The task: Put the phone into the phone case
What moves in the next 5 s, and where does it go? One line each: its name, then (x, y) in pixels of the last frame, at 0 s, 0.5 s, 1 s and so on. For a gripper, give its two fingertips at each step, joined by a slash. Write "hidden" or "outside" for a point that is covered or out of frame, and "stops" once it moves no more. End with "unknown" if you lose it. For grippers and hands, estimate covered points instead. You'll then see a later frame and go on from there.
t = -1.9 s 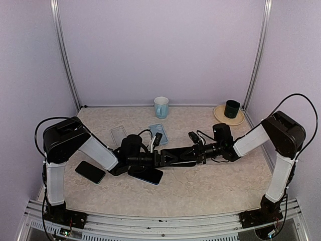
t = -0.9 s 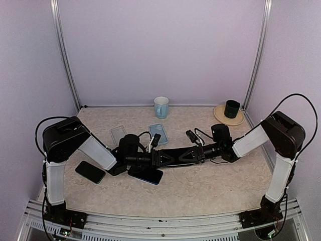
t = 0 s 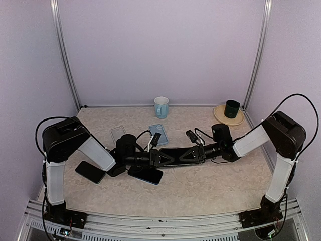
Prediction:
black phone in black case: (177, 157) (177, 156) (176, 156) (175, 155) (174, 155) (173, 154) (172, 153) (172, 152) (172, 152) (174, 154) (175, 152)
robot's left gripper: (173, 161)/(174, 160) (173, 161)/(173, 161) (172, 159)/(172, 159) (171, 159)/(171, 159) (169, 159)/(169, 158) stops
robot's right gripper: (180, 160)/(180, 161) (179, 159)/(180, 161) (179, 158)/(180, 159) (179, 157)/(181, 159) (182, 156)/(184, 158) (184, 156)/(187, 158) (187, 155)/(189, 157) (190, 152)/(193, 154) (192, 152)/(194, 155) (193, 150)/(193, 152) (193, 147)/(192, 149)

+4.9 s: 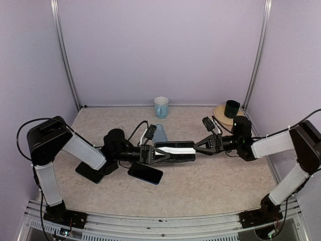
robot's left gripper: (169, 156)/(169, 156) (170, 157)/(170, 156) (170, 156)/(170, 156) (170, 157)/(170, 156) (169, 157)/(169, 157) (167, 157)/(167, 157) (165, 154)/(165, 154) stops
robot's right gripper: (194, 147)/(193, 149) (191, 148)/(190, 148) (191, 148)/(190, 148) (189, 150)/(189, 151) (189, 151)/(188, 151) (189, 151)/(188, 152) (187, 154)/(186, 155) (187, 156)/(186, 157) (186, 156)/(186, 156) (186, 156)/(186, 157) (192, 153)/(191, 154)

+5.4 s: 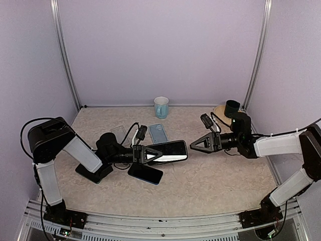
black phone in black case: (167, 153) (168, 156) (169, 156) (170, 156) (171, 156) (169, 157) (168, 158) (168, 158) (169, 158) (167, 161) (166, 155)
robot's left gripper: (162, 155)/(162, 154) (163, 158)/(163, 157) (165, 158)/(165, 158) (165, 157)/(165, 157) (165, 158)/(165, 158) (164, 158)/(164, 158) (164, 159)/(164, 159) (164, 160)/(164, 160) (165, 159)/(165, 159) (164, 162)/(165, 162) (162, 158)/(162, 158)
robot's right gripper: (192, 145)/(191, 147) (189, 146)/(190, 148) (184, 150)/(185, 151) (184, 150)/(184, 150) (187, 149)/(187, 150) (189, 143)/(188, 145) (185, 145)/(187, 146) (184, 150)/(185, 151) (187, 149)/(187, 149) (188, 144)/(188, 148) (187, 150)/(191, 152)

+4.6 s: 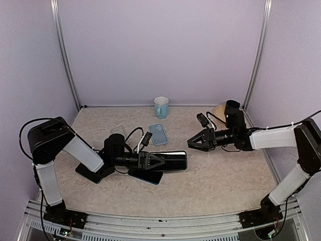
black phone in black case: (167, 161) (166, 154) (166, 151) (166, 150) (166, 149) (165, 153) (165, 159) (168, 162) (170, 164) stops
robot's left gripper: (164, 162)/(164, 162) (162, 156)/(162, 155) (162, 152)/(162, 152) (162, 152)/(162, 151) (161, 151)/(162, 151) (161, 154)/(162, 154) (161, 160)/(162, 160) (164, 164)/(165, 164) (166, 167)/(167, 166) stops
robot's right gripper: (189, 142)/(189, 146) (186, 150)/(190, 152) (181, 153)/(183, 155) (178, 157)/(178, 157) (177, 155)/(178, 156) (179, 154)/(186, 152) (188, 154)/(195, 143) (180, 166)/(184, 144) (171, 174)/(175, 150) (169, 177)/(173, 153) (169, 178)/(172, 154)

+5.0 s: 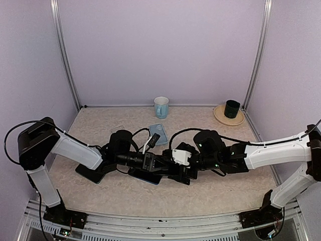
black phone in black case: (171, 165) (172, 165) (173, 165) (173, 165) (176, 163) (182, 153) (190, 143) (204, 141) (211, 145) (211, 148) (211, 149)
robot's left gripper: (168, 166)/(169, 166) (170, 165)/(170, 165) (170, 166)/(170, 166) (169, 162)/(172, 162) (157, 152)/(162, 151) (146, 146)/(153, 143) (142, 147)/(151, 144) (142, 148)/(150, 145) (142, 150)/(151, 147) stops
robot's right gripper: (169, 178)/(172, 154) (168, 179)/(171, 155) (167, 175)/(170, 156) (168, 176)/(171, 156) (169, 173)/(173, 154) (177, 157)/(187, 142) (183, 145)/(196, 136) (196, 140)/(211, 136) (203, 144)/(217, 143) (203, 147)/(217, 146) (203, 146)/(219, 147)

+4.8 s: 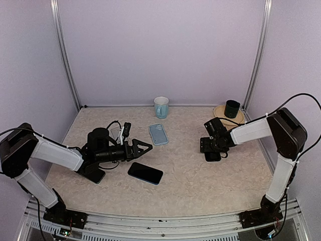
robot's left gripper: (143, 151)/(152, 147) (143, 150)/(152, 147) (140, 151)/(150, 147) (133, 154)/(145, 148) (129, 157)/(142, 150) (128, 157)/(141, 150) (127, 157)/(139, 150) (125, 160)/(137, 152) stops
robot's right gripper: (203, 146)/(218, 147) (203, 145)/(220, 145) (196, 135)/(214, 131) (172, 157)/(184, 142) (159, 180)/(165, 161) (152, 181)/(158, 162) (147, 181)/(154, 162) (144, 181)/(151, 164) (143, 180)/(148, 167) (146, 177)/(151, 164) (145, 179)/(151, 162)

